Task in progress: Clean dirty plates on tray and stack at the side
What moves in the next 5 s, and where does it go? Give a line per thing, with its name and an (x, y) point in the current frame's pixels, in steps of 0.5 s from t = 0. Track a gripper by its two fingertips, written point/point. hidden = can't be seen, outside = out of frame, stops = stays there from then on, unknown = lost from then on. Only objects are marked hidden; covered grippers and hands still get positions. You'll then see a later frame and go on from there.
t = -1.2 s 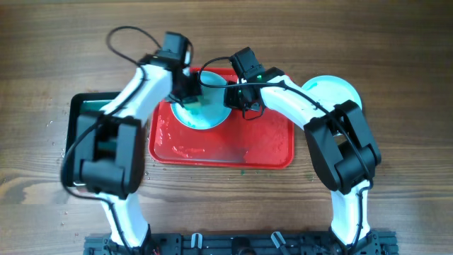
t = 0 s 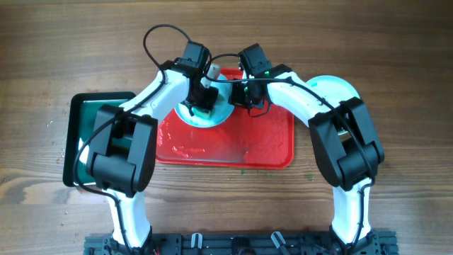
light blue plate: (205, 100) (203, 103) (203, 104) (203, 100) (205, 100) (226, 94) (234, 84) (252, 84) (333, 75) (329, 105) (330, 105)
green sponge: (203, 110) (205, 112) (207, 113) hidden (152, 100) (132, 107) (132, 106) (132, 106) (131, 106) (125, 114) (110, 142)
robot's left gripper: (207, 103)/(207, 103) (182, 105)/(182, 105) (214, 107)/(214, 107) (180, 101)/(180, 101) (138, 89)/(138, 89) (128, 95)/(128, 95) (128, 94)/(128, 94) (127, 94)/(127, 94) (125, 95)/(125, 94) (119, 102)/(119, 102) (101, 139)/(102, 139)
robot's right gripper: (233, 101)/(233, 102) (230, 103)/(230, 103) (232, 101)/(232, 101) (230, 102)/(230, 102) (230, 106)/(230, 106) (259, 88)/(259, 88) (253, 79)/(254, 79) (270, 82)/(270, 82) (373, 93)/(373, 93) (338, 110)/(354, 120) (299, 85)/(328, 92)

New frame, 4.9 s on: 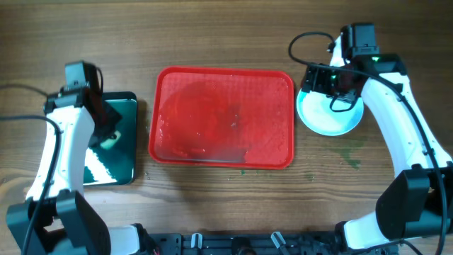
green sponge: (110, 140) (111, 149) (105, 146) (105, 146) (105, 146) (105, 146) (104, 145) (101, 143) (98, 141) stops
robot's left gripper: (103, 133)/(103, 132) (86, 153)/(111, 129) (61, 121)/(89, 93) (61, 121)/(89, 93) (61, 121)/(89, 93) (61, 121)/(89, 93) (61, 121)/(89, 93) (60, 116)/(90, 89) (106, 132)/(144, 128) (110, 138)/(148, 134) (110, 138)/(148, 134)
robot's right gripper: (302, 84)/(331, 92) (298, 84)/(327, 90) (324, 55)/(364, 59) (354, 92)/(407, 89) (310, 121)/(351, 105) (303, 140)/(340, 125) stops

